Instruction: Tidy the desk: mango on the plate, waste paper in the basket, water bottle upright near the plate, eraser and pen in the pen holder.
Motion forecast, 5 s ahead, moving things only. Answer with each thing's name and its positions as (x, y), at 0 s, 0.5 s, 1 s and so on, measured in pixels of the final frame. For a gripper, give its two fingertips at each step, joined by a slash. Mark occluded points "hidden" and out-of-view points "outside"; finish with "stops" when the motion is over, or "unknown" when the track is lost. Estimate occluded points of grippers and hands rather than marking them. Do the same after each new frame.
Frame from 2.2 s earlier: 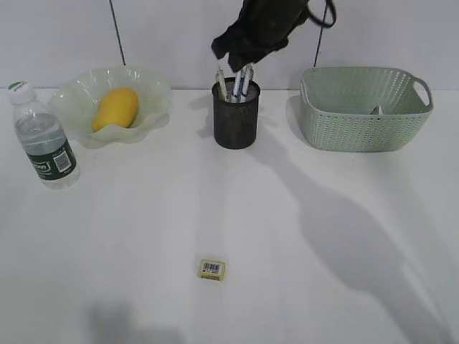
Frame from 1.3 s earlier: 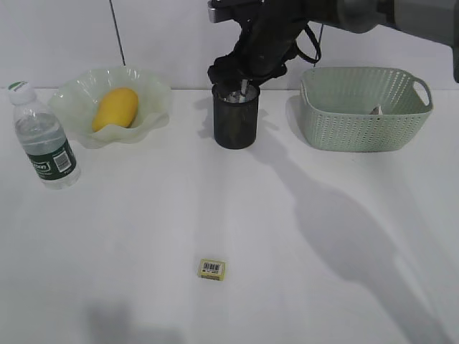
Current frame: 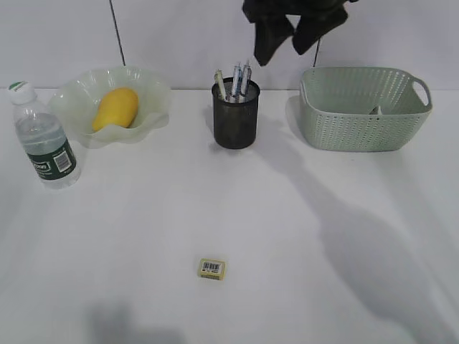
robot's right gripper: (263, 58)/(297, 49) (312, 99)/(350, 85) (369, 181)/(408, 160) (412, 238)/(451, 212) (442, 312)/outside outside outside outside stops

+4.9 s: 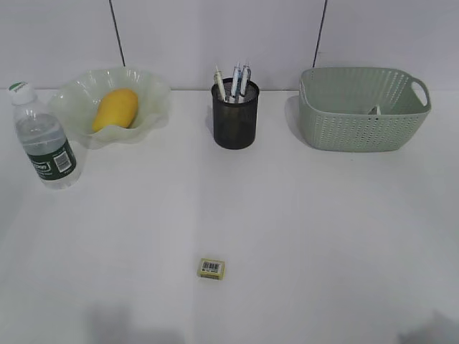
robot's left gripper: outside outside outside outside outside outside outside (24, 205)/(58, 207) (122, 212)/(159, 220) (179, 232)/(214, 240) (183, 259)/(222, 267)

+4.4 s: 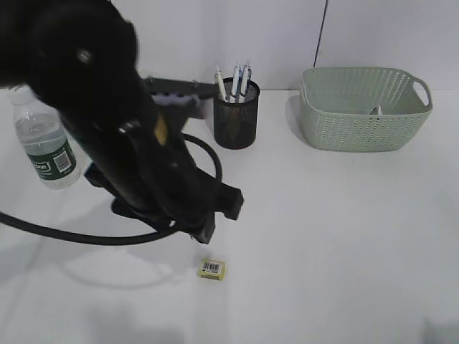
yellow eraser with barcode: (212, 269) (212, 269) (212, 269) (210, 270) (208, 269) (206, 262) (208, 226) (214, 159) (221, 93) (228, 77) hidden
robot's left gripper: (170, 224)/(206, 233) (181, 258)/(220, 267) (181, 262)/(218, 270) (191, 259)/(226, 266) (194, 265)/(219, 270) (196, 267)/(218, 271) (201, 207)/(224, 210) (203, 64)/(225, 61) (206, 48)/(224, 42) (224, 74)/(240, 69) (230, 88)/(247, 84)

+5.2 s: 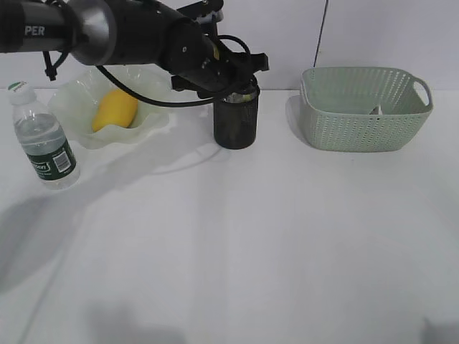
robot's left gripper: (229, 89)/(249, 84) (226, 86)/(248, 80) (196, 62)/(223, 61) (155, 89)/(184, 96) (113, 84)/(147, 95) outside outside stops

